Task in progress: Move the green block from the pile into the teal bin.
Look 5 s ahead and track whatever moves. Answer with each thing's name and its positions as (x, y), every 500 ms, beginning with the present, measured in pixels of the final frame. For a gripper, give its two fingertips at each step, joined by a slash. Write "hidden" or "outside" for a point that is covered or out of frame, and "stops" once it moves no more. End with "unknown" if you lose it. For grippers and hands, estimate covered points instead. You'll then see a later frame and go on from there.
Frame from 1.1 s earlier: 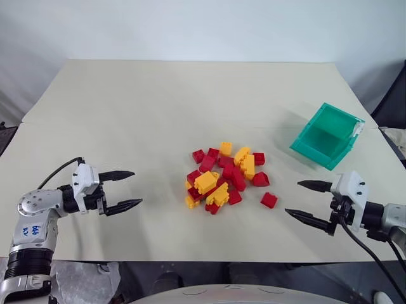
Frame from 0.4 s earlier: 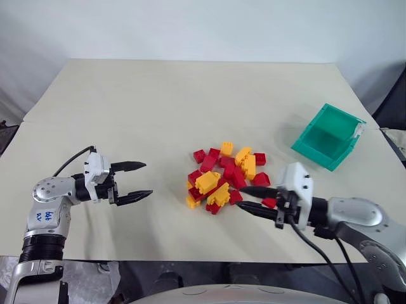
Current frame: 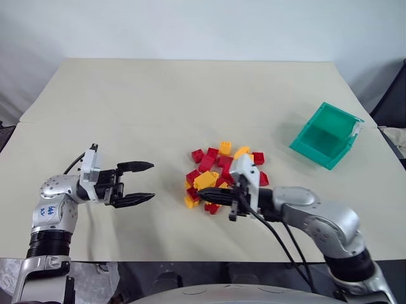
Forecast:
green block: hidden (203, 191) (204, 189) (204, 189) (204, 189) (204, 189) (202, 187) (223, 173) (300, 138) (327, 130) (315, 135)
small yellow block: (192, 201) (197, 205) (199, 210) (199, 210) (199, 210) (197, 210) (190, 207) (189, 202) (193, 201) stops
chunky yellow block: (206, 182) (207, 168) (183, 153) (183, 153) (183, 153) (182, 153) (180, 153) (179, 154) (182, 154) stops
small red block: (194, 177) (192, 171) (173, 161) (174, 161) (174, 161) (174, 161) (172, 161) (170, 162) (173, 162) stops
yellow and red block: (193, 190) (194, 185) (192, 180) (192, 180) (192, 180) (192, 180) (190, 180) (188, 181) (190, 181) stops
long yellow block: (218, 194) hidden (227, 182) (227, 182) (227, 182) (227, 182) hidden (232, 182) stops
left gripper: (154, 165)/(155, 194) (151, 168)/(153, 198) (154, 164)/(157, 194) (154, 166)/(157, 195) (155, 167)/(157, 196) (155, 169)/(157, 199) (155, 175)/(158, 205) (161, 170)/(164, 201) (180, 156)/(185, 185) (207, 136)/(216, 162) (187, 135)/(199, 158)
right gripper: (197, 192)/(197, 194) (183, 178)/(184, 180) (216, 162)/(217, 164) (219, 168)/(218, 176) (214, 172)/(211, 190) (207, 177)/(204, 201) (194, 181)/(191, 200) (217, 167)/(209, 180) (293, 131)/(284, 143) (328, 110)/(319, 124) (312, 132)/(300, 155)

